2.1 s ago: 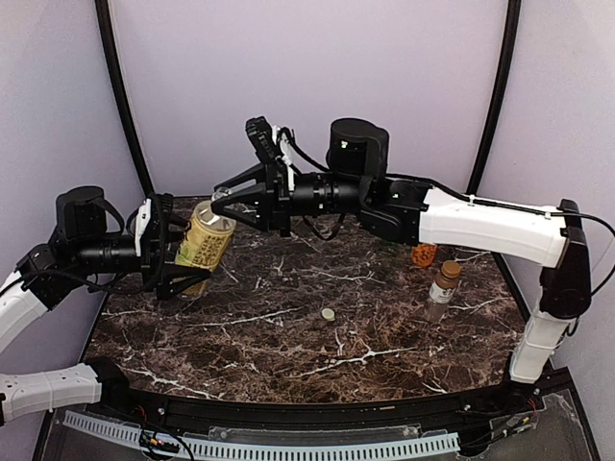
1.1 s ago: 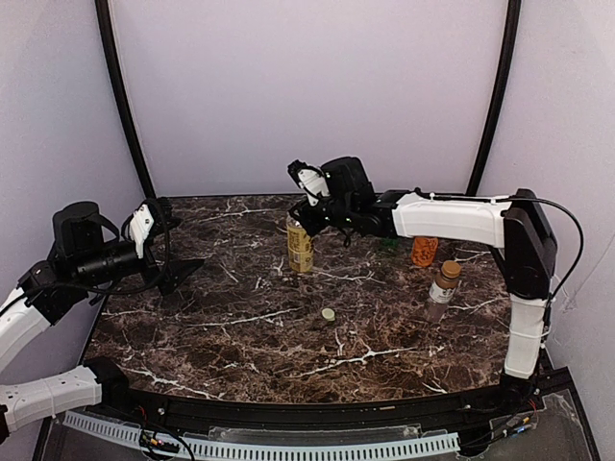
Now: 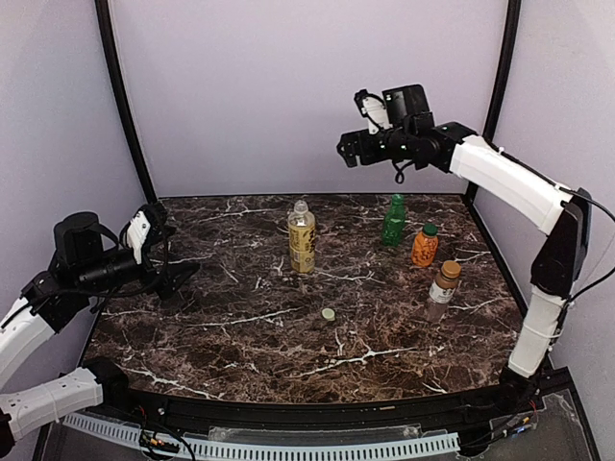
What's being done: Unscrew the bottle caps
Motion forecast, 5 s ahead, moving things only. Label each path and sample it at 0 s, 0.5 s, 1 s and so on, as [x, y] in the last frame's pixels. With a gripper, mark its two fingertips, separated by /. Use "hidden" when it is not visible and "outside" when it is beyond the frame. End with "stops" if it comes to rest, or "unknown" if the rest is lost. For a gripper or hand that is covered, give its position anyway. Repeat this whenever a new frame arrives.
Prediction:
green plastic bottle: [393, 221] [393, 221] [393, 220] [393, 210] [320, 189] [213, 219] [195, 229] [192, 231] [183, 214] [185, 200] [180, 190]
green bottle cap: [397, 198] [397, 198] [397, 197] [397, 189] [336, 167] [236, 190] [221, 198] [216, 201] [210, 188] [220, 188] [218, 182]
robot's left gripper: [174, 230]/[198, 265] [167, 234]/[192, 264] [169, 236]/[193, 265] [169, 235]/[194, 265] [170, 229]/[194, 262] [166, 205]/[187, 244] [178, 222]/[192, 261] [183, 234]/[191, 260] [175, 224]/[187, 249] [160, 187]/[176, 212] [154, 175]/[169, 198]
robot's right gripper: [340, 150]/[373, 142] [380, 193]/[409, 190] [392, 207]/[403, 205] [391, 200]/[401, 198] [304, 113]/[315, 107] [226, 205]/[231, 195] [212, 216]/[217, 206] [208, 219]/[212, 210] [204, 212]/[223, 194] [221, 166]/[244, 170] [212, 178]/[230, 183]

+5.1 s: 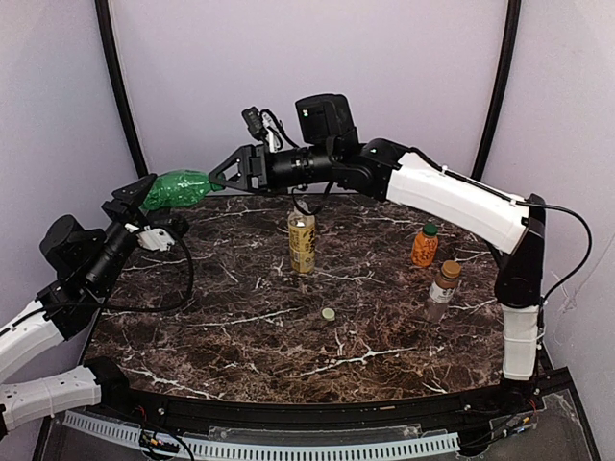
green plastic bottle: [179, 189] [181, 197] [192, 226] [203, 263] [203, 260] [195, 226] [187, 199] [186, 198] [186, 198] [189, 206] [202, 263]
green bottle cap: [217, 181] [218, 188] [224, 212] [232, 247] [229, 243] [222, 211] [219, 190] [218, 189] [218, 189] [222, 195] [226, 246]
robot's left gripper: [154, 175]/[169, 199] [155, 177]/[170, 200] [172, 204]/[184, 234] [203, 269]/[205, 299] [202, 266]/[205, 296] [171, 196]/[188, 223] [166, 185]/[182, 210] [165, 184]/[181, 209] [166, 185]/[182, 210] [172, 196]/[187, 222] [197, 257]/[201, 287]
robot's right gripper: [211, 179]/[229, 184] [215, 183]/[220, 185] [225, 215]/[229, 208] [225, 270]/[221, 253] [232, 287]/[221, 225] [224, 194]/[253, 175] [214, 173]/[241, 174] [215, 184]/[230, 185] [214, 185]/[224, 186] [216, 195]/[223, 192] [222, 258]/[221, 241]

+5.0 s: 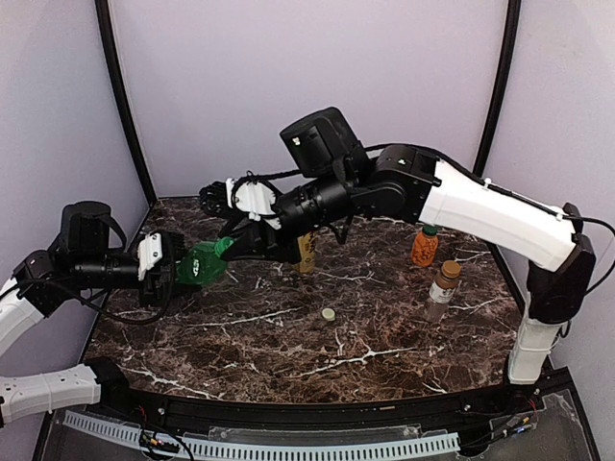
green plastic bottle: [202, 263] [202, 253] [197, 224] [192, 208] [190, 205] [202, 232] [205, 266] [202, 261] [202, 223] [198, 208] [197, 203]
green bottle cap: [226, 247] [226, 236] [222, 207] [220, 192] [219, 190] [231, 220] [232, 257] [230, 251] [229, 211] [229, 197] [229, 192]
robot's left gripper: [197, 257]/[201, 287] [201, 260]/[203, 291] [186, 218]/[199, 245] [172, 194]/[188, 219] [172, 193]/[188, 217] [184, 214]/[196, 242] [201, 258]/[204, 289] [201, 257]/[204, 288] [180, 203]/[194, 229] [177, 192]/[191, 217] [178, 191]/[193, 216]
robot's right gripper: [222, 258]/[221, 241] [227, 285]/[217, 224] [216, 194]/[249, 163] [210, 183]/[235, 179] [215, 186]/[225, 185] [224, 217]/[230, 208] [235, 274]/[230, 256] [235, 278]/[223, 216] [240, 178]/[270, 162] [225, 188]/[244, 189] [222, 191]/[234, 193]

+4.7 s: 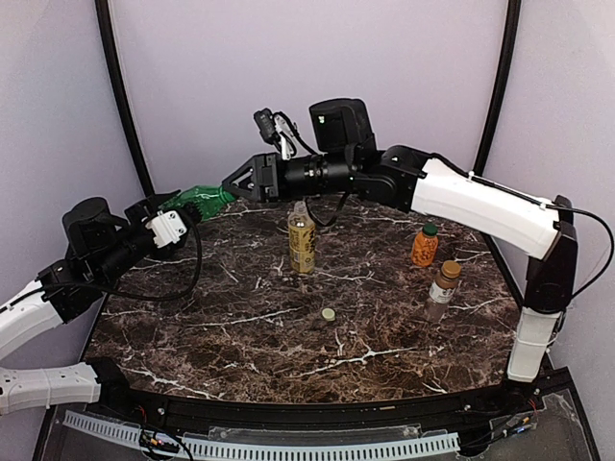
green plastic bottle: [197, 204] [197, 203] [207, 234] [207, 270] [208, 269] [204, 225] [199, 210] [200, 210] [200, 210] [202, 236] [204, 270]
green bottle cap: [229, 193] [230, 192] [238, 224] [236, 261] [235, 262] [232, 213] [228, 197] [231, 197] [231, 198] [234, 226] [235, 262]
robot's left gripper: [178, 192]/[193, 217] [179, 191]/[193, 216] [193, 223]/[201, 252] [204, 260]/[205, 291] [204, 259]/[206, 290] [187, 211]/[200, 237] [181, 200]/[195, 226] [182, 200]/[196, 226] [182, 199]/[197, 225] [198, 235]/[205, 265] [206, 267]/[207, 298]
robot's right gripper: [224, 186]/[239, 188] [225, 193]/[233, 193] [235, 233]/[240, 223] [242, 275]/[237, 258] [240, 281]/[228, 218] [236, 187]/[263, 166] [226, 194]/[244, 193] [226, 196]/[239, 195] [231, 199]/[239, 198] [244, 243]/[245, 230] [245, 278]/[239, 261]

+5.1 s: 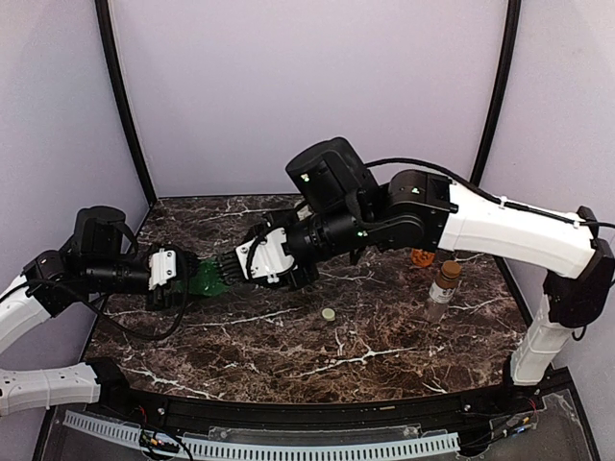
green plastic bottle: [205, 277] [207, 235] [196, 206] [198, 212] [201, 228] [201, 237] [199, 233] stops
green bottle cap: [235, 269] [235, 224] [226, 196] [230, 202] [230, 220] [281, 208] [340, 206] [351, 291] [351, 302] stops
robot's left gripper: [205, 266]/[207, 296] [190, 215]/[202, 242] [178, 194]/[192, 218] [180, 195]/[194, 219] [194, 216]/[205, 244] [201, 236]/[209, 265] [192, 225]/[204, 250] [188, 223]/[201, 247] [190, 224]/[202, 249] [198, 224]/[206, 252] [202, 226]/[208, 255]
robot's right gripper: [246, 279]/[237, 253] [237, 210]/[264, 170] [223, 198]/[244, 197] [228, 198]/[236, 198] [228, 235]/[231, 223] [236, 226]/[237, 209] [348, 226]/[357, 222] [352, 296]/[361, 293] [341, 304]/[371, 292] [278, 220]/[295, 178] [201, 222]/[207, 176]

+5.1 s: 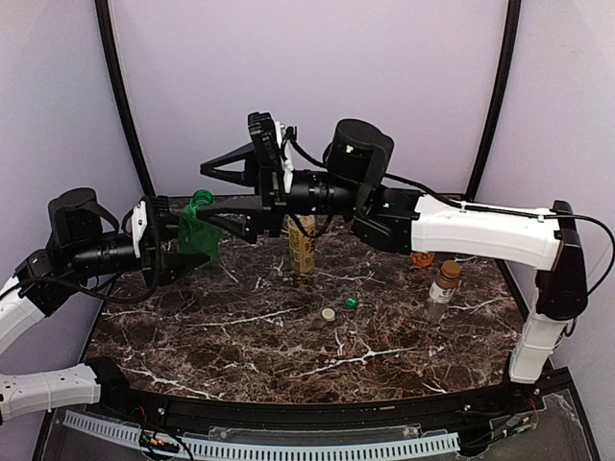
green plastic bottle: [199, 229] [198, 228] [212, 227] [308, 229] [347, 233] [343, 245] stops
orange bottle with green cap: [425, 246] [425, 246] [425, 246] [425, 246] hidden [425, 246] [425, 246] [425, 246] [425, 246] [424, 246] [414, 189]
robot's left gripper: [202, 226]/[208, 255] [201, 226]/[208, 255] [195, 214]/[209, 263] [179, 206]/[205, 246] [123, 251]/[159, 254] [125, 264]/[159, 267] [126, 264]/[160, 267] [128, 264]/[162, 268] [145, 265]/[175, 272] stops
robot's right gripper: [198, 213]/[202, 171] [191, 217]/[193, 194] [206, 205]/[209, 191] [347, 185]/[357, 181] [343, 213]/[353, 210] [339, 226]/[349, 222] [327, 232]/[359, 218] [347, 178]/[382, 168] [414, 219]/[448, 220] [417, 234]/[438, 233] [421, 232]/[434, 232]

